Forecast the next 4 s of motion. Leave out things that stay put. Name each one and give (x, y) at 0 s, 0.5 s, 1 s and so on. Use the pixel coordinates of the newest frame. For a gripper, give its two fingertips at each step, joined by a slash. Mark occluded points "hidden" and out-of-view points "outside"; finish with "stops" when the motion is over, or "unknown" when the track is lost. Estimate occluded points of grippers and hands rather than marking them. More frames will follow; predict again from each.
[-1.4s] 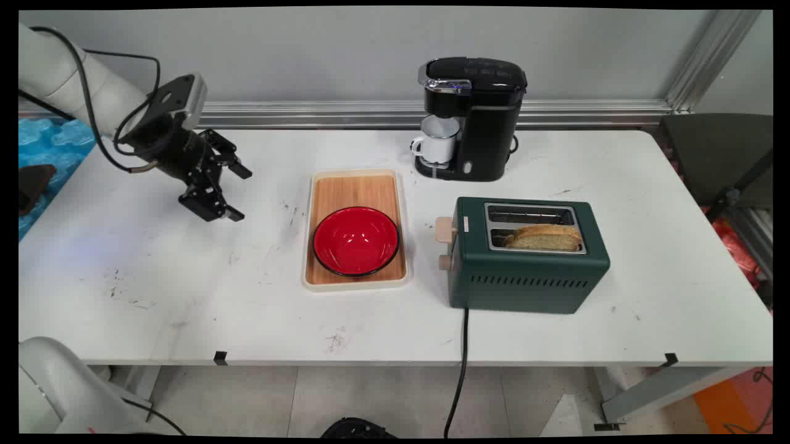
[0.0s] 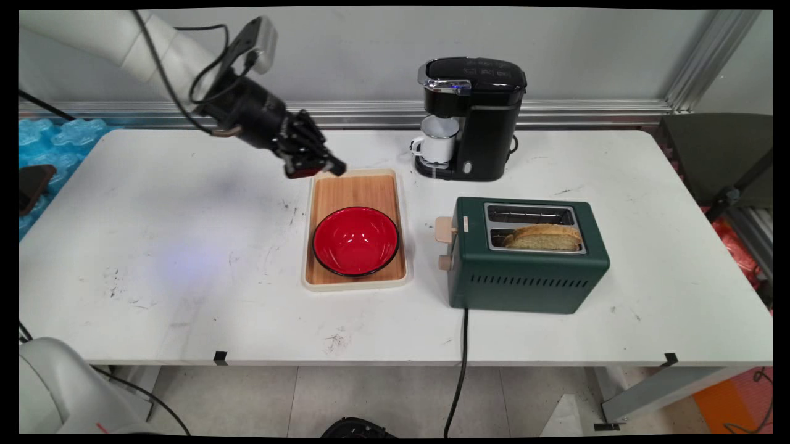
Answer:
beige toaster lever: (443, 229) (443, 229) (443, 229) (443, 229) (443, 230) (444, 233) (444, 240) (444, 245) (444, 248)
black robot gripper: (339, 173)/(343, 168) (379, 171)/(384, 165) (410, 186)/(414, 180) (434, 206)/(438, 199) (438, 219)/(443, 213) (441, 231)/(446, 225) (443, 238)/(447, 231) (443, 244)/(447, 238) (442, 248)/(446, 242)

